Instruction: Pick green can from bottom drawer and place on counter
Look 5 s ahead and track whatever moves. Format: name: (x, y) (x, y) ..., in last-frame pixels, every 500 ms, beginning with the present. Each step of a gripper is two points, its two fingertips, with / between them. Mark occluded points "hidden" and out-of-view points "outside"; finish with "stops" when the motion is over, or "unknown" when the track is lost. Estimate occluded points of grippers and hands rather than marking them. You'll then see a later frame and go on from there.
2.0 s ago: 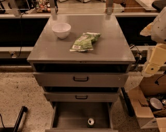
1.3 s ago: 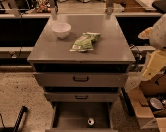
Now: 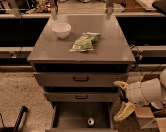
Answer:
robot gripper: (114, 83)/(115, 119) (112, 90)/(110, 124) (113, 92)/(110, 125) (113, 96)/(109, 127) (110, 102)/(106, 130) (108, 103)/(104, 131) (106, 104)/(102, 131) (103, 105)/(100, 130) (103, 106)/(99, 130) (100, 109)/(96, 131) (97, 113)/(92, 130)

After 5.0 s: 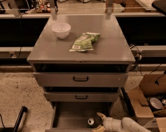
green can: (91, 123) (91, 123) (91, 123) (91, 123) (91, 123) (91, 123) (91, 123) (91, 123) (91, 122) (92, 121) (94, 118)
robot gripper: (97, 113)/(92, 130) (95, 114)/(91, 130) (94, 113)/(90, 129) (92, 114)/(89, 127) (92, 115)/(89, 126) (91, 115)/(89, 126) (91, 116)/(88, 127) (90, 116)/(88, 126) (90, 116)/(88, 126) (91, 115)/(89, 124) (93, 111)/(91, 120)

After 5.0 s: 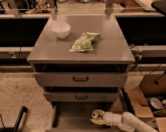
green can: (94, 118) (99, 109) (100, 107) (99, 107) (93, 110) (88, 112) (82, 95) (81, 90) (82, 86) (92, 68) (103, 56)
robot gripper: (93, 111)/(91, 120) (98, 102)/(96, 112) (99, 99)/(97, 110) (97, 100)/(96, 111) (89, 101)/(90, 117) (81, 103)/(85, 122) (76, 86)/(80, 107) (74, 81)/(77, 102) (75, 77)/(78, 97) (87, 57)/(86, 75) (100, 44)/(96, 59)

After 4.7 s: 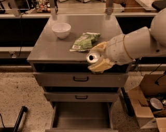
green can: (95, 63) (107, 53) (115, 48) (118, 48) (118, 48) (117, 47) (116, 45) (115, 44) (110, 42) (109, 42) (110, 44)
robot gripper: (91, 51)/(88, 68) (105, 40)/(100, 55) (114, 36)/(108, 48) (118, 36)/(111, 46) (118, 36)/(111, 46) (117, 35)/(109, 45) (116, 35)/(108, 44) (114, 34)/(107, 43) (110, 31)/(103, 38) (110, 32)/(103, 38) (111, 35)/(103, 42)

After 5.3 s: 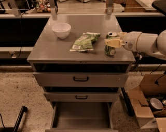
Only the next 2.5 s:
robot gripper: (112, 34)/(105, 41) (113, 33)/(105, 40) (113, 34)/(104, 40) (120, 31)/(101, 45) (123, 24)/(106, 45) (126, 17)/(110, 45)

